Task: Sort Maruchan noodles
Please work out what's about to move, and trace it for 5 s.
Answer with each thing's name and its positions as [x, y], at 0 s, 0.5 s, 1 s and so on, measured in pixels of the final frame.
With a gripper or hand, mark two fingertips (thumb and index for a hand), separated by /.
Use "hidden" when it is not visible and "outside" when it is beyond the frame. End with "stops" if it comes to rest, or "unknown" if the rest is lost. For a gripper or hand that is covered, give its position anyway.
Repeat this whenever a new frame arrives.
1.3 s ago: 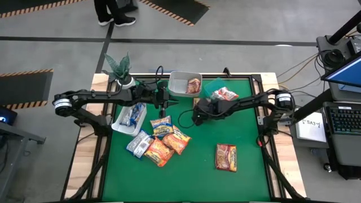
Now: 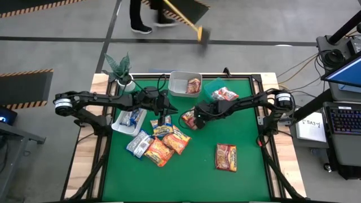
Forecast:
dark red noodle packet: [191, 118] [192, 119] [194, 120] [195, 121] [194, 121] [193, 121] [192, 121] [192, 121] [192, 116] [193, 105] [194, 86]
robot's left gripper: [178, 111]/[178, 112] [176, 113]/[176, 115] [178, 115]/[178, 117] [186, 120]/[186, 121] [186, 122]/[186, 123] [184, 124]/[184, 125] [184, 124]/[184, 125] [184, 124]/[184, 125] [185, 118]/[185, 119] [173, 107]/[173, 108] [165, 97]/[165, 99]
robot's right gripper: [203, 115]/[203, 115] [207, 121]/[207, 121] [210, 120]/[210, 120] [207, 121]/[209, 121] [204, 122]/[211, 120] [200, 121]/[207, 119] [192, 122]/[198, 119] [191, 121]/[193, 120] [194, 115]/[195, 115] [196, 103]/[196, 103] [196, 84]/[196, 84]

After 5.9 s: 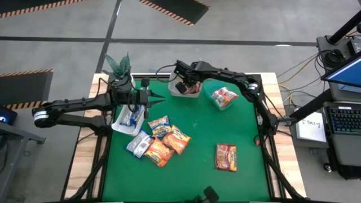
blue noodle packet: [160, 127] [160, 127] [160, 127] [160, 127] [160, 127] [160, 127] [160, 127] [160, 127] [160, 127] [158, 124] [143, 105]
robot's left gripper: [165, 98]/[165, 99] [165, 98]/[165, 100] [165, 98]/[165, 100] [165, 99]/[165, 101] [164, 100]/[164, 102] [167, 106]/[168, 108] [164, 123]/[163, 124] [164, 117]/[164, 123] [164, 119]/[164, 126] [165, 122]/[165, 122] [164, 114]/[164, 114]
robot's right gripper: [189, 82]/[190, 81] [190, 83]/[191, 82] [189, 82]/[193, 78] [190, 84]/[194, 79] [194, 103]/[197, 98] [190, 113]/[193, 108] [192, 113]/[194, 108] stops

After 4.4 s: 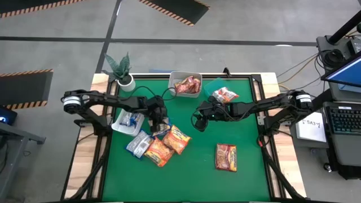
blue noodle packet: [160, 126] [145, 108] [130, 89] [126, 95] [124, 106] [125, 113] [125, 114] [125, 114] [127, 114] stops
robot's left gripper: [164, 122]/[164, 123] [165, 116]/[165, 116] [135, 88]/[135, 88] [122, 89]/[122, 89] [124, 101]/[124, 101] [131, 105]/[131, 105] [125, 97]/[126, 100] [120, 99]/[121, 100] [125, 109]/[125, 109] [134, 107]/[134, 107] [154, 107]/[154, 107]

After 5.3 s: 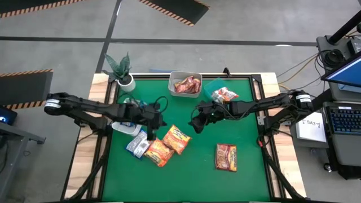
orange noodle packet: [177, 140] [177, 140] [176, 140] [175, 140] [174, 139] [174, 136] [184, 115] [209, 86] [225, 83] [224, 88] [224, 94]
robot's left gripper: [167, 125]/[167, 125] [168, 135]/[168, 135] [169, 145]/[168, 145] [169, 147]/[169, 147] [169, 146]/[169, 146] [168, 137]/[168, 137] [164, 122]/[164, 122] [162, 103]/[162, 103] [164, 102]/[164, 102] stops
robot's right gripper: [188, 123]/[191, 120] [190, 134]/[194, 131] [186, 141]/[192, 137] [176, 142]/[181, 138] [174, 141]/[176, 139] [174, 137]/[175, 136] [183, 116]/[183, 115] [212, 84]/[213, 84] [226, 80]/[228, 78] [222, 92]/[223, 91] [220, 95]/[221, 94]

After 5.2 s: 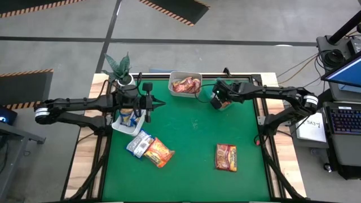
orange noodle packet: [223, 96] [223, 96] [225, 94] [226, 95] [226, 90] [221, 88] [217, 86] stops
hand on the right: outside outside outside outside outside outside [256, 202]/[259, 199] [246, 202]/[248, 198] [250, 202]/[252, 198] outside outside
robot's left gripper: [166, 103]/[166, 103] [166, 103]/[166, 103] [166, 103]/[166, 103] [166, 103]/[166, 103] [166, 103]/[166, 103] [166, 103]/[166, 103] [166, 103]/[166, 103] [166, 103]/[166, 103] [167, 102]/[167, 102] [176, 99]/[176, 99] [197, 90]/[197, 95]
robot's right gripper: [221, 96]/[222, 95] [221, 97]/[222, 96] [220, 91]/[222, 89] [222, 93]/[224, 92] [222, 83]/[222, 83] [221, 79]/[221, 79] [214, 82]/[214, 82] [216, 82]/[216, 82] [217, 82]/[217, 80] [213, 89]/[213, 86] [213, 96]/[213, 95]

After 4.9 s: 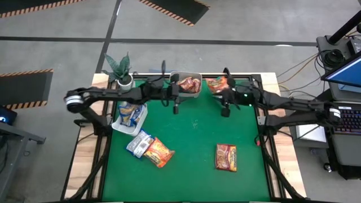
robot's left gripper: [193, 93]/[193, 96] [209, 79]/[210, 87] [215, 75]/[217, 82] [217, 79]/[219, 84] [216, 78]/[218, 83] [215, 81]/[216, 83] [215, 72]/[215, 72] [216, 76]/[216, 76] [213, 76]/[213, 76] [215, 78]/[215, 78] [212, 76]/[212, 76]
robot's right gripper: [211, 97]/[212, 95] [219, 103]/[219, 101] [224, 106]/[224, 105] [225, 107]/[225, 106] [225, 107]/[225, 106] [225, 107]/[225, 106] [225, 107]/[225, 106] [225, 107]/[225, 106] [228, 89]/[229, 89] [226, 87]/[226, 87] [219, 80]/[219, 80]

